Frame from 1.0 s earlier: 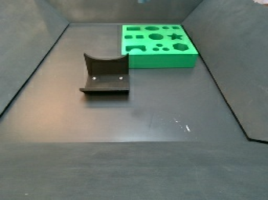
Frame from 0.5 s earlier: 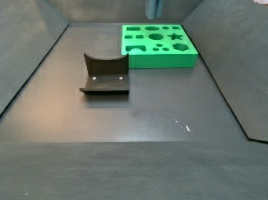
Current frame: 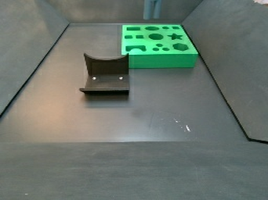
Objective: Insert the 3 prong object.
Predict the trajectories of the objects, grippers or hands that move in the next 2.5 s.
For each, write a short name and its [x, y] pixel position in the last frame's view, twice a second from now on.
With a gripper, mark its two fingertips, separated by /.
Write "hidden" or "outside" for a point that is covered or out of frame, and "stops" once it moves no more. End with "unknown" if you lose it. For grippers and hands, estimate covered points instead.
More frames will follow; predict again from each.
blue three-prong object: [153, 3] [155, 7] [159, 14] [160, 20] [166, 22] [162, 30]
gripper: outside outside outside [152, 4]/[174, 10] [159, 7]/[181, 12] [154, 16]/[175, 22]

